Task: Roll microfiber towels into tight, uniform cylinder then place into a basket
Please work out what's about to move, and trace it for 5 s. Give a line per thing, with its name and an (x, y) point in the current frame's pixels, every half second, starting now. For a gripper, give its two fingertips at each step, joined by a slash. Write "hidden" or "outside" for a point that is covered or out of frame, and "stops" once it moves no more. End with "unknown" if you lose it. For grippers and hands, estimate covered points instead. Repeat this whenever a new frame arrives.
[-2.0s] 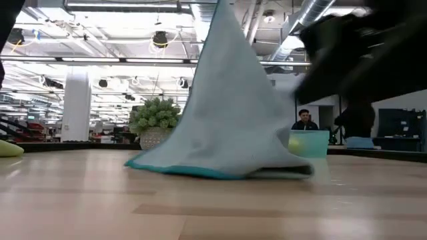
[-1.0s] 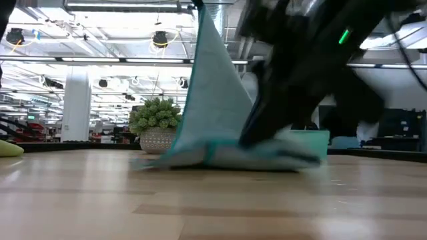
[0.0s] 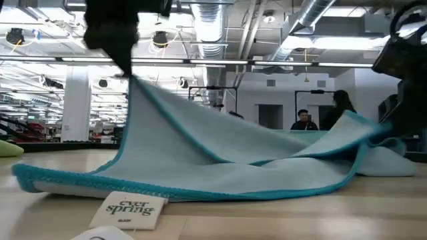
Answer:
light blue microfiber towel: (213, 157) (212, 166) (212, 166) (212, 166) (218, 169) (229, 165) (244, 157) (253, 137) (257, 110) (255, 127) (252, 144)
robot's left gripper: (127, 75)/(127, 75) (128, 103)/(128, 103) (135, 106)/(135, 106) (131, 105)/(131, 105) (127, 105)/(127, 105) (125, 104)/(125, 104) (119, 98)/(119, 98) outside outside outside outside
robot's right gripper: (372, 140)/(368, 142) (396, 100)/(373, 108) (416, 172)/(362, 145) (367, 148)/(355, 139) (394, 124)/(375, 116) (394, 138)/(380, 133) outside outside outside outside outside

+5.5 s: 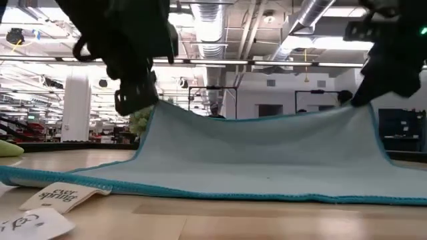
light blue microfiber towel: (250, 161) (248, 169) stops
robot's left gripper: (153, 99)/(153, 99) (150, 104)/(153, 113) (151, 120)/(151, 130) (185, 123)/(184, 132) (220, 114)/(221, 118) (222, 138)/(219, 143) (218, 133)/(220, 139) (190, 144)/(196, 150) (188, 133)/(194, 139) (188, 150)/(189, 152) (172, 137)/(172, 137)
robot's right gripper: (353, 104)/(353, 103) (344, 114)/(349, 106) (348, 133)/(343, 126) (304, 147)/(304, 144) (286, 157)/(288, 155) (284, 152)/(287, 150) (277, 142)/(278, 142) (333, 170)/(326, 169) (342, 177)/(335, 175) stops

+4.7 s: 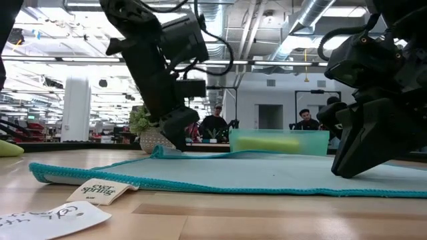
light blue microfiber towel: (246, 171) (246, 171) (246, 170) (246, 169) (246, 169) (247, 170) (243, 172) (230, 180) (235, 177) (240, 175) (234, 185)
robot's left gripper: (182, 149)/(182, 149) (175, 131)/(175, 131) (169, 143)/(169, 143) (168, 129)/(168, 129) (167, 144)/(167, 144) (170, 122)/(170, 122) (164, 157)/(164, 157) (134, 139)/(134, 139) (143, 144)/(143, 144) (159, 138)/(159, 138) (112, 173)/(112, 173)
robot's right gripper: (343, 178)/(336, 176) (343, 178)/(336, 177) (344, 178)/(337, 177) (344, 179)/(337, 177) (344, 178)/(337, 177) (344, 179)/(336, 177) (339, 171)/(331, 170) (294, 131)/(294, 131) (326, 164)/(327, 163) (321, 140)/(322, 139) (278, 146)/(278, 146)

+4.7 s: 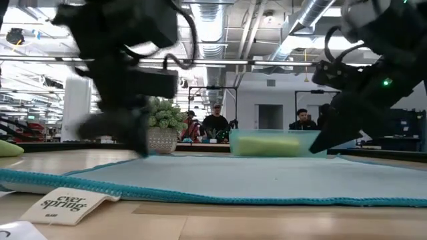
light blue microfiber towel: (240, 175) (230, 192) (231, 187) (232, 182) (234, 177) (250, 174) (264, 171) (264, 171) (264, 171) (272, 165) (274, 164)
robot's left gripper: (143, 157)/(143, 157) (96, 165)/(96, 165) (140, 155)/(140, 155) (166, 145)/(166, 145) (159, 125)/(159, 125) (142, 148)/(142, 148) (151, 115)/(151, 115) (91, 97)/(85, 98) (132, 169)/(108, 192) (146, 149)/(146, 149) (136, 132)/(136, 132)
robot's right gripper: (311, 151)/(311, 151) (275, 161)/(275, 161) (301, 135)/(301, 135) (353, 175)/(351, 175) (318, 127)/(318, 127) (333, 168)/(333, 167) (337, 133)/(337, 133) (340, 133)/(338, 133) (362, 126)/(358, 127) outside/(404, 156) outside

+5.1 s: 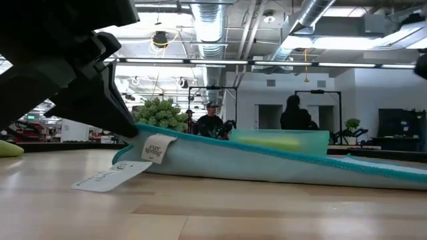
light blue microfiber towel: (274, 164) (274, 164) (274, 165) (274, 149) (276, 141) (279, 142) (282, 143) (284, 138) (285, 143) (285, 152) (284, 152)
robot's left gripper: (135, 133)/(135, 133) (133, 136)/(133, 136) (132, 137)/(132, 137) (124, 126)/(123, 127) (127, 33)/(127, 33) (171, 76)/(171, 76) (179, 82)/(179, 82) (166, 45)/(166, 45) (170, 102)/(170, 102) (172, 105)/(172, 105) (165, 94)/(165, 94)

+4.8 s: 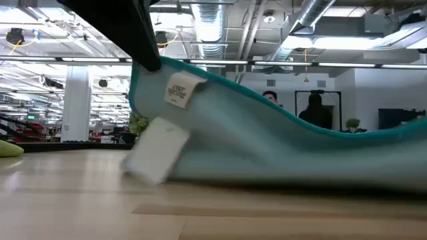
light blue microfiber towel: (284, 150) (285, 154) (286, 156) (288, 149) (290, 154) (289, 158) (289, 162) (288, 166) (289, 166) (290, 167) (292, 169)
robot's left gripper: (161, 72)/(161, 72) (171, 120)/(171, 120) (173, 131)/(173, 131) (178, 107)/(178, 107) (184, 129)/(184, 129) (183, 132)/(184, 133) (178, 118)/(181, 127) (186, 153)/(188, 157) (212, 113)/(213, 115) (184, 151)/(184, 153) (208, 126)/(208, 128)
robot's right gripper: outside outside outside outside (417, 131)/(417, 130) (417, 141)/(416, 138) (426, 135)/(424, 124) outside outside outside outside

